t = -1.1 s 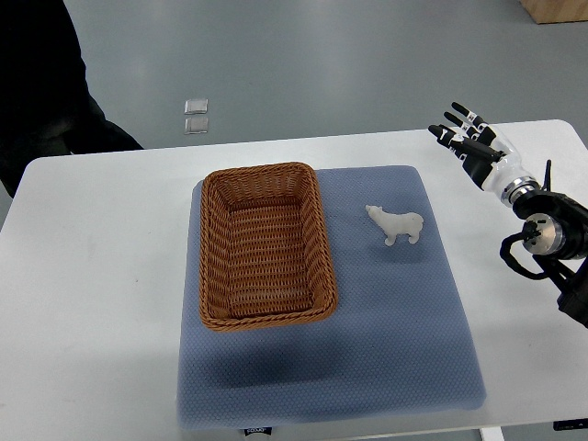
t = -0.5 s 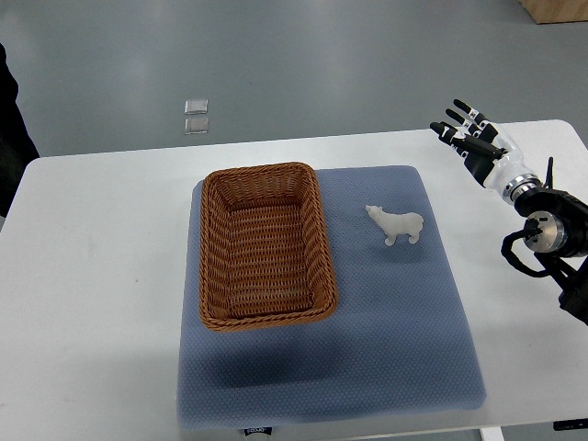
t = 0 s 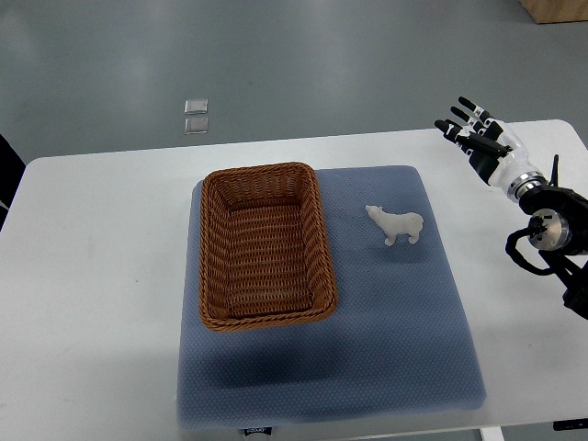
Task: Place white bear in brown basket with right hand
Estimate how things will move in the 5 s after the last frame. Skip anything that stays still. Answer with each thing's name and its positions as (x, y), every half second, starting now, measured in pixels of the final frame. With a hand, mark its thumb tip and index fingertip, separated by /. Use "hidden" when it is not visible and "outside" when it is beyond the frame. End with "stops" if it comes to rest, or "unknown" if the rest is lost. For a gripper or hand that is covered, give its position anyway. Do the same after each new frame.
white toy bear: (396, 225) (396, 225) (396, 225) (396, 225) (396, 225) (396, 225) (396, 225) (396, 225) (396, 225) (390, 223) (352, 204)
right robot hand: (437, 123)/(460, 99) (439, 114)/(462, 89) (438, 105)/(463, 78) (436, 104)/(460, 77) (415, 128)/(428, 84) (406, 170)/(403, 119) (412, 212)/(396, 169) (416, 245)/(390, 208) (413, 242)/(392, 212) (402, 240)/(386, 212) (365, 220)/(349, 191)

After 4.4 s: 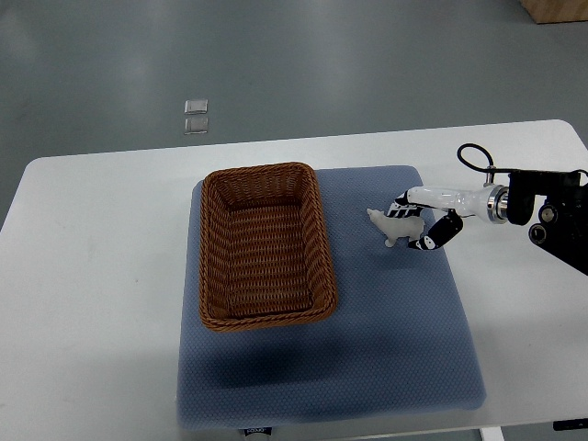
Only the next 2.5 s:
white toy bear: (398, 227) (360, 208) (322, 189) (302, 211) (287, 243) (272, 275)
right robot hand: (410, 244)/(393, 216) (373, 224)/(356, 195) (336, 204)/(320, 174) (340, 184)/(331, 148) (355, 165)/(354, 119) (369, 146)/(376, 91)

